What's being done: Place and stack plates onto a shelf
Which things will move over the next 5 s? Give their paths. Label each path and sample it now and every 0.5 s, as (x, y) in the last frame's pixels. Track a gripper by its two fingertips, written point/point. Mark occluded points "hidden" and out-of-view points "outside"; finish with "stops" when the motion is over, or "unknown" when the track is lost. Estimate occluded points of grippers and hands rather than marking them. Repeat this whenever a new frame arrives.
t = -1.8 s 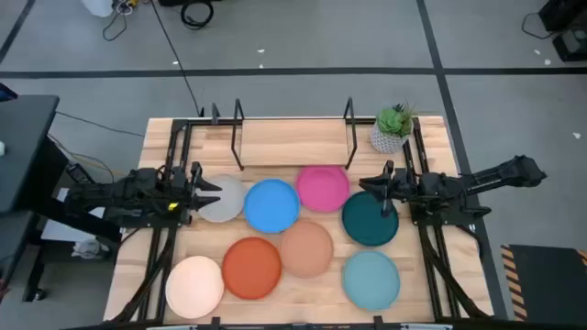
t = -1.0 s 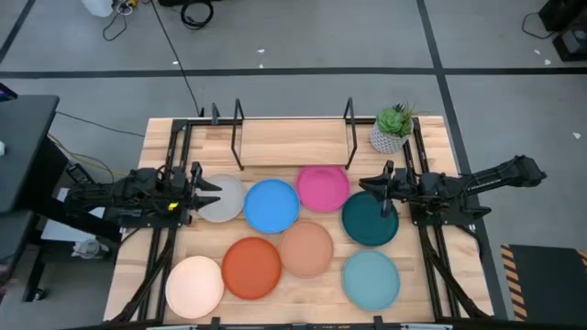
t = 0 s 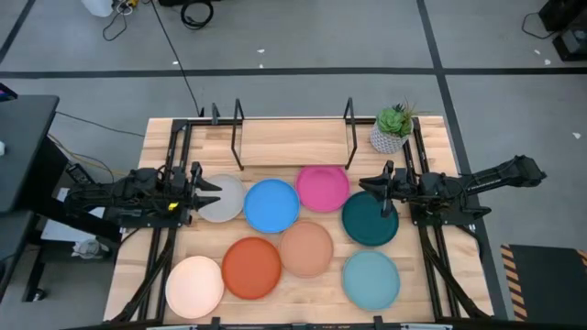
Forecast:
magenta plate: (323, 188) (323, 188) (323, 188) (323, 188) (323, 188) (323, 188) (323, 188) (322, 188) (321, 188) (316, 194) (312, 194)
robot's left gripper: (222, 190)/(220, 198) (221, 189)/(220, 197) (219, 185)/(217, 193) (218, 171)/(218, 178) (218, 177)/(218, 185) (220, 176)/(220, 185) stops
robot's right gripper: (358, 184)/(359, 180) (358, 184)/(359, 180) (360, 181)/(360, 178) (357, 189)/(356, 185) (340, 198)/(340, 194) (324, 212)/(323, 201) (322, 215)/(321, 204) (323, 212)/(323, 207) (323, 212)/(323, 211) (322, 220)/(322, 219) (319, 219)/(319, 217)

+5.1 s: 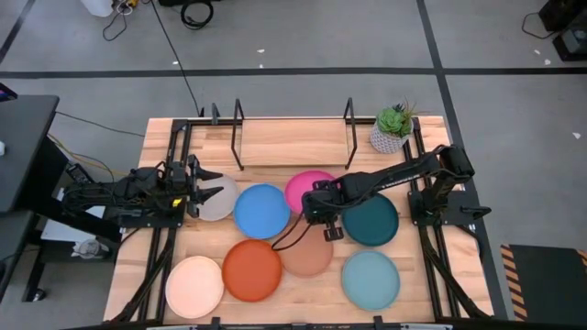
magenta plate: (311, 193) (308, 179) (308, 162) (316, 144) (320, 141) stops
robot's right gripper: (318, 218)/(318, 217) (316, 214)/(316, 213) (308, 185)/(308, 184) (313, 169)/(313, 167) (317, 164)/(317, 163) (318, 166)/(318, 164) (317, 167)/(317, 163) (305, 188)/(303, 181) (296, 210)/(292, 202) (287, 229)/(283, 222) (284, 238)/(279, 231)

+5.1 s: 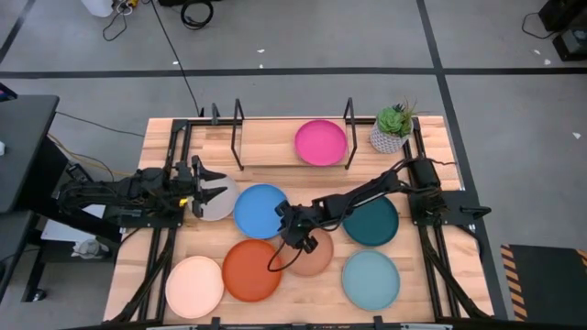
bright blue plate: (262, 211) (262, 211) (262, 210) (274, 188) (287, 167) (299, 148) (310, 138) (317, 137) stops
robot's left gripper: (227, 176)/(228, 187) (227, 176)/(227, 187) (227, 176)/(228, 187) (227, 176)/(228, 187) (227, 175)/(227, 186) (227, 175)/(227, 186) (227, 176)/(227, 186) (227, 176)/(227, 186) (227, 176)/(227, 186) (235, 189)/(235, 200) (243, 190)/(243, 201)
robot's right gripper: (284, 238)/(279, 231) (282, 233)/(278, 227) (283, 229)/(281, 227) (288, 229)/(287, 228) (295, 203)/(294, 202) (302, 171)/(302, 169) (307, 156)/(307, 155) (312, 159)/(312, 157) (311, 165)/(312, 161) (303, 179)/(303, 172) (317, 199)/(318, 193)

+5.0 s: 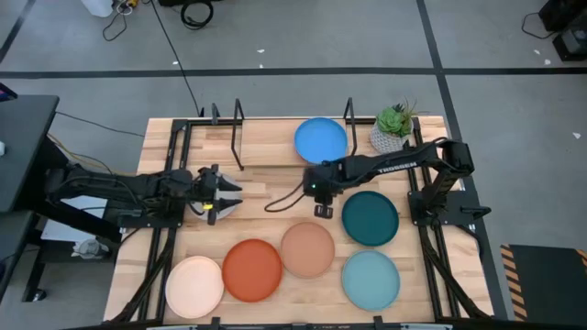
dark teal plate: (370, 218) (370, 218) (370, 218) (370, 218) (357, 212) (332, 207) (313, 195) (312, 170) (312, 149) (316, 141) (319, 138)
robot's right gripper: (317, 199)/(318, 193) (331, 217)/(334, 209) (341, 226)/(345, 218) (344, 236)/(348, 229) (346, 236)/(347, 235) (335, 238)/(335, 237) (318, 218)/(318, 217) (315, 192)/(314, 191) (317, 174)/(317, 173) (320, 164)/(320, 163) (320, 164)/(320, 160)

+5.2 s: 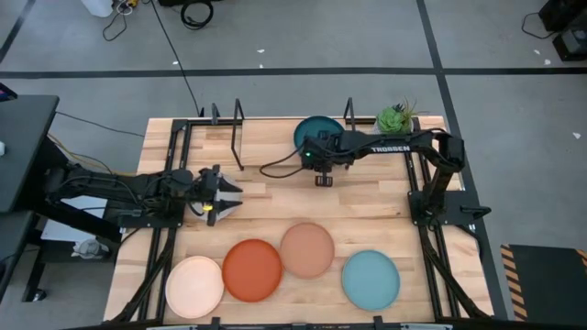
light grey plate: (214, 197) (214, 197) (214, 197) (214, 194) (225, 195) (246, 190) (267, 178) (273, 159) (264, 143) stops
robot's left gripper: (243, 192)/(243, 203) (241, 197)/(242, 206) (231, 198)/(236, 206) (232, 200)/(237, 208) (236, 208)/(237, 210) (254, 223)/(254, 224) (267, 201)/(267, 201) (276, 182)/(276, 182) (272, 165)/(272, 166) (275, 163)/(276, 165) (276, 168)/(277, 175)
robot's right gripper: (317, 164)/(318, 158) (301, 186)/(301, 180) (300, 197)/(300, 190) (301, 199)/(300, 192) (301, 199)/(300, 192) (308, 201)/(307, 194) (314, 201)/(313, 195) (322, 197)/(322, 191) (326, 199)/(327, 193) stops

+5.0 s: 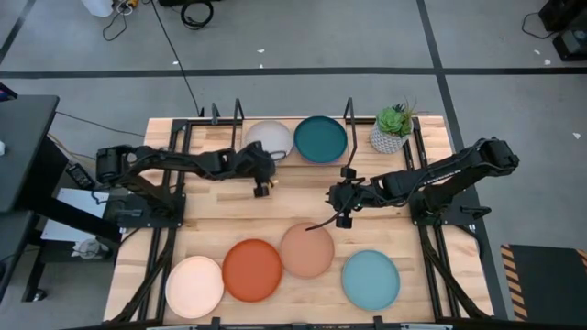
dusty salmon plate: (307, 249) (307, 249) (307, 249) (307, 249) (307, 249) (307, 249) (306, 248) (303, 241) (296, 211) (282, 161) (267, 138)
robot's left gripper: (276, 168)/(277, 175) (269, 225)/(269, 232) (267, 228)/(269, 234) (287, 229)/(288, 235) (297, 264)/(295, 271) (297, 272)/(294, 280) (297, 271)/(295, 276) (294, 271)/(293, 271) (293, 237)/(293, 237) (285, 186)/(285, 186) (273, 158)/(273, 158)
robot's right gripper: (326, 201)/(327, 195) (321, 206)/(321, 199) (315, 206)/(315, 199) (313, 199)/(314, 192) (332, 191)/(334, 184) (341, 194)/(342, 187) (339, 198)/(341, 191) (339, 198)/(340, 192) (339, 198)/(340, 191) (340, 202)/(341, 196) (340, 203)/(341, 197)

